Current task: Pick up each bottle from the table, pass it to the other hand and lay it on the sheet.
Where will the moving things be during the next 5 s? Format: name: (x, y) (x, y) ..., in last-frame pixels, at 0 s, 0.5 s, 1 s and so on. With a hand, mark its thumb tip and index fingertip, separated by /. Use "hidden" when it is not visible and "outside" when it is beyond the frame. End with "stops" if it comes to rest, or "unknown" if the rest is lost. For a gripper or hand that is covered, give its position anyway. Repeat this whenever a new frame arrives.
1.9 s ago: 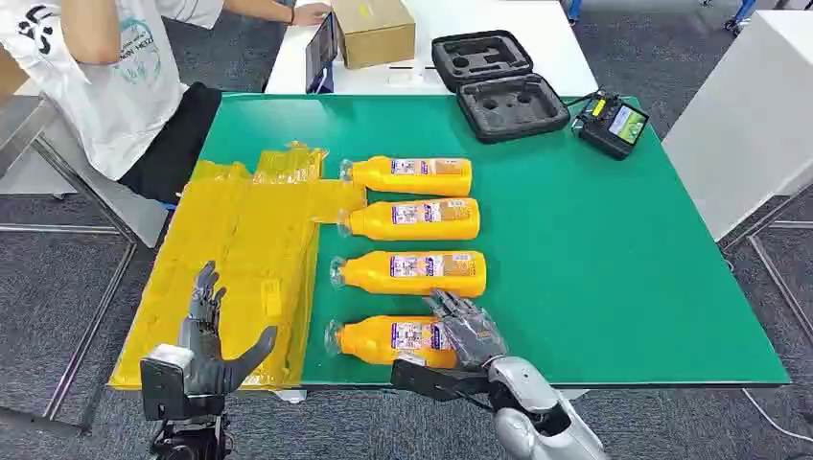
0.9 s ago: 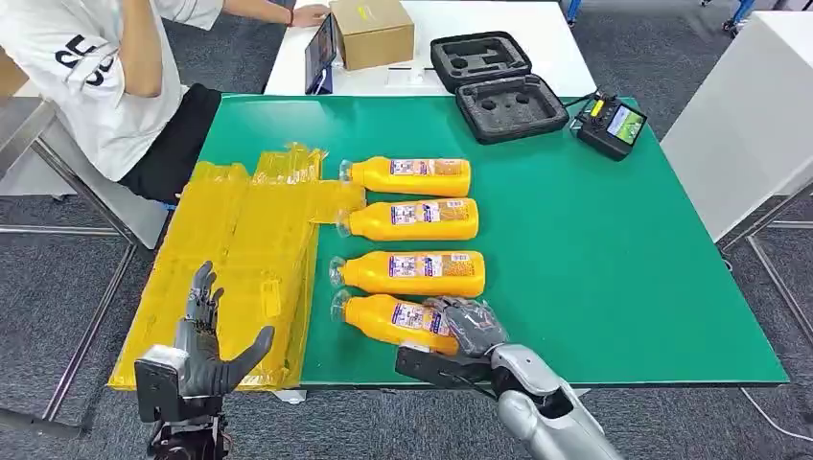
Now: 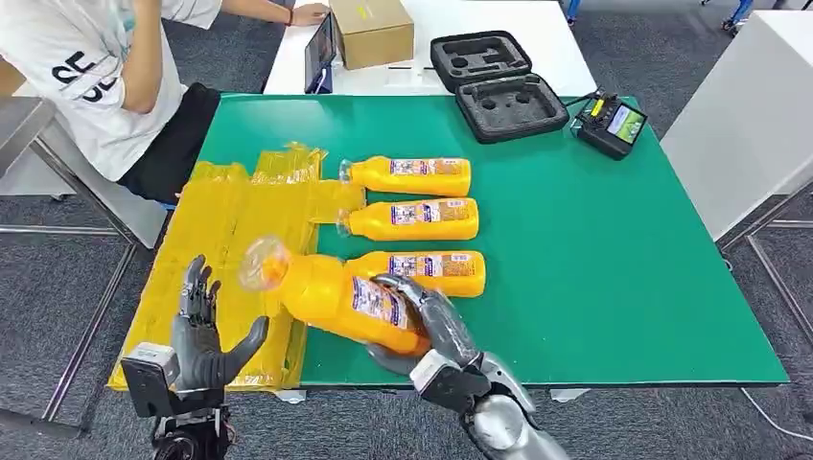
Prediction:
orange detergent bottle: (343, 302) (339, 298) (335, 293) (324, 294) (303, 305) (289, 313) (278, 322) (273, 327) (273, 326) (259, 321) (249, 289)
left robot hand: (264, 319)/(201, 257) (286, 329)/(232, 264) (307, 338)/(262, 270) (320, 344)/(284, 272) (319, 341)/(292, 265) (317, 341)/(292, 262) (310, 344)/(292, 274) (306, 345)/(289, 290) (302, 341)/(283, 288) (290, 330)/(268, 281) (274, 304)/(253, 254)
right robot hand: (370, 347)/(377, 277) (364, 345)/(372, 278) (358, 344)/(367, 280) (348, 348)/(357, 285) (332, 359)/(338, 295) (319, 367)/(323, 302) (313, 374)/(313, 308) (309, 378)/(309, 312) (307, 385)/(312, 304) (328, 367)/(330, 268) (360, 353)/(349, 241)
human hand on the left: outside outside outside (138, 8)/(149, 6) (153, 18)/(166, 22) (179, 115)/(181, 131) (193, 180)/(188, 200) (191, 187)/(186, 204) (191, 188)/(184, 206) (189, 191)/(182, 208) (191, 182)/(184, 202)

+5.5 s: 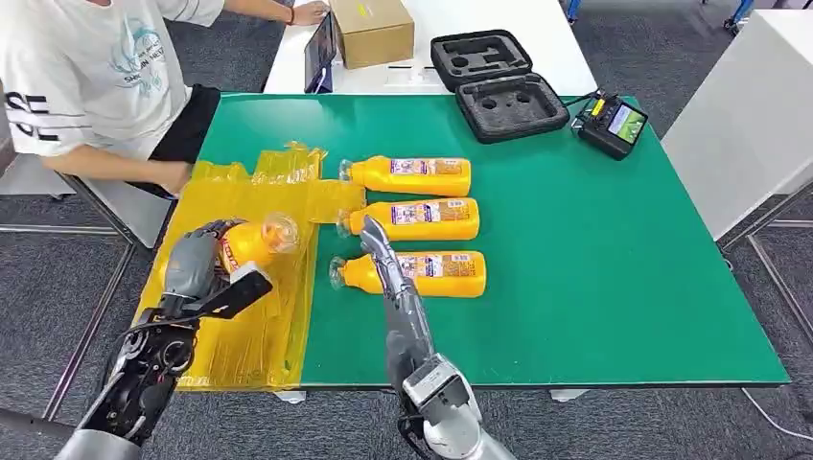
orange detergent bottle: (241, 250) (236, 259) (230, 268) (228, 275) (235, 278) (243, 280) (248, 283) (246, 284) (220, 234) (230, 177) (238, 155)
left robot hand: (258, 273)/(239, 222) (255, 282)/(246, 233) (252, 290)/(252, 244) (249, 294)/(259, 250) (248, 275)/(263, 237) (247, 256)/(267, 224) (231, 238)/(242, 197) (235, 210)/(189, 157) (231, 231)/(167, 170) (216, 257)/(147, 200) (207, 268)/(136, 215)
right robot hand: (391, 341)/(367, 219) (364, 343)/(366, 220) (337, 345)/(364, 222) (316, 347)/(365, 225) (320, 347)/(370, 230) (324, 347)/(376, 235) (327, 347)/(380, 238) (335, 346)/(365, 252) (391, 327)/(412, 251) (414, 302)/(437, 238) (419, 292)/(440, 237)
human hand on the left: (194, 170)/(187, 194) (175, 185)/(158, 225) (156, 199)/(130, 255) (140, 211)/(107, 280) (137, 214)/(106, 284) (133, 217)/(106, 289) (133, 219)/(108, 291) (154, 255)/(139, 298) (154, 211)/(137, 251) (172, 132)/(159, 167) (163, 63)/(152, 82)

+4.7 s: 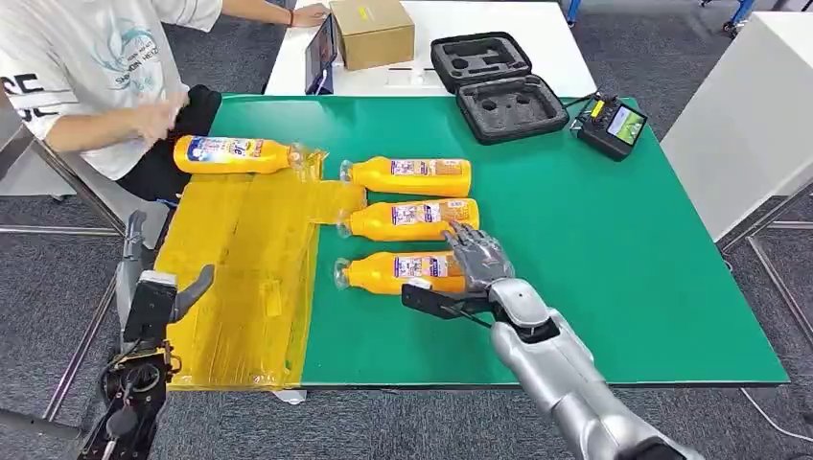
orange detergent bottle: (415, 273) (415, 273) (414, 273) (389, 272) (356, 262) (356, 245) (356, 227) (356, 220) (356, 220) (318, 269) (294, 302)
left robot hand: (210, 267)/(138, 212) (206, 268)/(134, 216) (204, 269)/(131, 219) (207, 270)/(135, 221) (210, 275)/(141, 227) (212, 284)/(145, 236) (213, 293)/(148, 244) (213, 296)/(150, 248) (213, 296)/(150, 248) (246, 310)/(202, 265) (268, 319)/(237, 276)
right robot hand: (419, 291)/(443, 233) (419, 293)/(439, 240) (420, 295)/(436, 248) (410, 303)/(417, 253) (389, 307)/(389, 248) (382, 294)/(390, 234) (374, 280)/(391, 219) (371, 274)/(391, 213) (370, 274)/(391, 213) (336, 322)/(354, 261) (315, 355)/(332, 294)
human hand on the left: (182, 99)/(171, 131) (150, 39)/(139, 49) (155, 73)/(144, 82) (190, 180)/(181, 207) stops

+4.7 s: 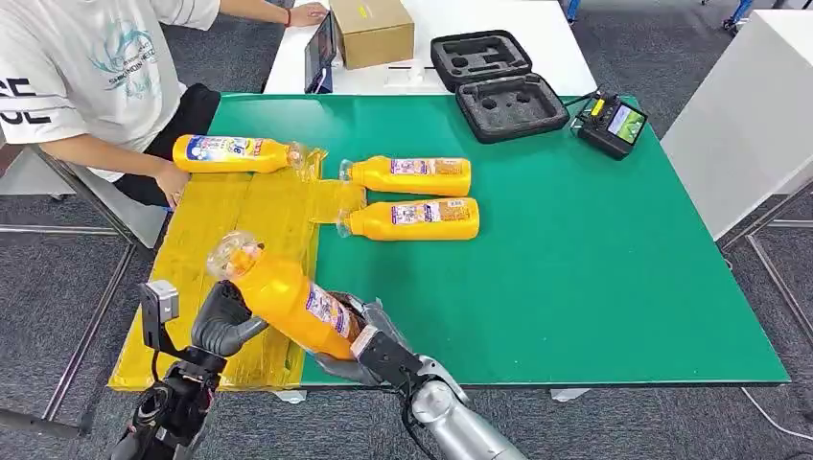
orange detergent bottle: (292, 302) (295, 302) (298, 302) (336, 266) (319, 270) (296, 285) (286, 294) (284, 295) (268, 281) (242, 258) (216, 235)
left robot hand: (268, 319)/(236, 277) (269, 319)/(237, 275) (269, 319)/(239, 274) (281, 314)/(263, 250) (299, 307)/(273, 250) (308, 308)/(296, 241) (310, 312)/(305, 249) (309, 312)/(303, 263) (296, 297)/(277, 252) (274, 273)/(238, 229) (252, 249)/(198, 205)
right robot hand: (314, 355)/(330, 294) (316, 355)/(333, 295) (318, 356)/(335, 296) (344, 322)/(370, 269) (339, 326)/(360, 269) (324, 343)/(341, 282) (316, 354)/(332, 290) (312, 357)/(330, 294) (332, 350)/(349, 272) (368, 338)/(380, 233) (404, 326)/(410, 195)
human hand on the left: (189, 178)/(177, 207) (189, 178)/(177, 208) (189, 178)/(177, 208) (189, 178)/(177, 208) (189, 178)/(177, 208) (189, 178)/(177, 208) (189, 178)/(177, 208) (189, 178)/(177, 208) (183, 151)/(172, 180) (173, 107)/(165, 131) (163, 63)/(158, 83)
human hand on the right: (319, 20)/(328, 10) (319, 20)/(328, 10) (319, 20)/(328, 10) (319, 20)/(328, 10) (319, 20)/(328, 10) (319, 20)/(328, 10) (319, 20)/(328, 10) (319, 20)/(328, 10) (315, 19)/(324, 9) (309, 17)/(319, 7) (302, 14)/(314, 5)

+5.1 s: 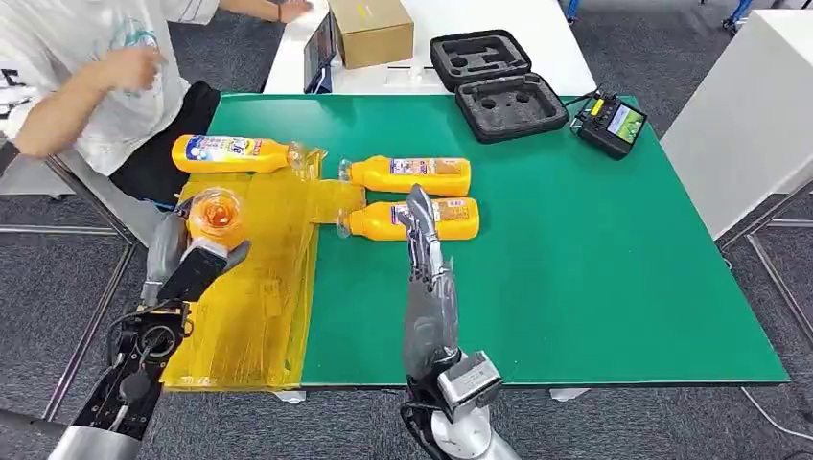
orange detergent bottle: (211, 230) (235, 240) (222, 262) (223, 268) (233, 271) (244, 272) (238, 251) (231, 230) (228, 195) (227, 180) (227, 180)
orange detergent bottle: (412, 219) (419, 222) (432, 338) stops
orange detergent bottle: (409, 175) (409, 175) (432, 263) (414, 275) stops
left robot hand: (248, 244)/(191, 201) (254, 264)/(257, 215) (244, 290)/(255, 243) (241, 298)/(255, 244) (256, 272)/(261, 221) (277, 236)/(268, 192) (258, 215)/(245, 173) (239, 193)/(222, 155) (200, 219)/(175, 175) (169, 260)/(109, 213) (165, 272)/(75, 225)
right robot hand: (412, 324)/(417, 187) (333, 339)/(384, 198) (310, 341)/(371, 210) (309, 336)/(369, 213) (314, 338)/(372, 220) (321, 341)/(377, 227) (326, 349)/(355, 247) (330, 357)/(333, 266) (364, 357)/(371, 273) (396, 336)/(396, 265) (408, 326)/(404, 259)
human hand on the left: (161, 55)/(156, 74) (379, 227)/(429, 216) (379, 334)/(441, 338) (332, 278)/(378, 262) (258, 250)/(272, 253) (177, 230)/(155, 260) (178, 218)/(165, 249) (180, 206)/(174, 238) (181, 168)/(182, 191) (170, 204)/(165, 220) (177, 217)/(169, 233)
human hand on the right: (301, 14)/(313, 5) (362, 159)/(401, 160) (400, 260)/(432, 273) (381, 242)/(422, 255) (299, 144)/(327, 155) (201, 25)/(210, 34) (210, 48)/(218, 56) (218, 70)/(227, 78) (214, 64)/(222, 71) (227, 51)/(236, 54) (265, 58)/(277, 51)

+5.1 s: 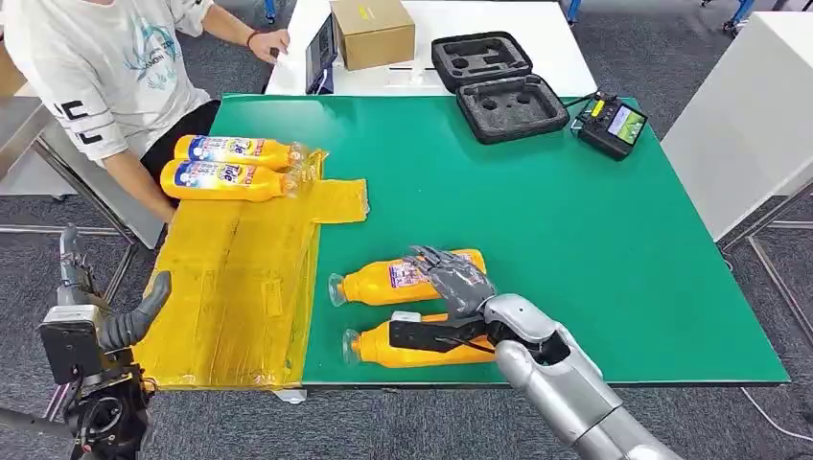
orange detergent bottle: (431, 341) (431, 342) (431, 343) (431, 343) (431, 343) (431, 343) (431, 343) (431, 342) (426, 331) (422, 324) (420, 319)
left robot hand: (165, 273)/(71, 226) (165, 276)/(70, 227) (157, 284)/(58, 238) (151, 288)/(52, 243) (149, 294)/(48, 249) (150, 294)/(52, 249) (152, 294)/(54, 248) (152, 289)/(54, 245) (151, 283)/(52, 238) stops
right robot hand: (409, 325)/(405, 258) (410, 327)/(404, 260) (411, 338)/(398, 261) (413, 349)/(400, 263) (418, 355)/(412, 268) (434, 369)/(434, 290) (440, 367)/(445, 291) (449, 357)/(454, 288) (450, 337)/(452, 274) (448, 329)/(452, 272) (447, 328)/(451, 271)
human hand on the right: (273, 61)/(286, 51) (291, 80)/(305, 60) (293, 80)/(308, 62) (293, 80)/(313, 64) (291, 79)/(305, 62) (293, 79)/(309, 65) (292, 79)/(313, 65) (292, 79)/(314, 62) (293, 74)/(314, 51) (291, 67)/(309, 40) (283, 69)/(301, 43)

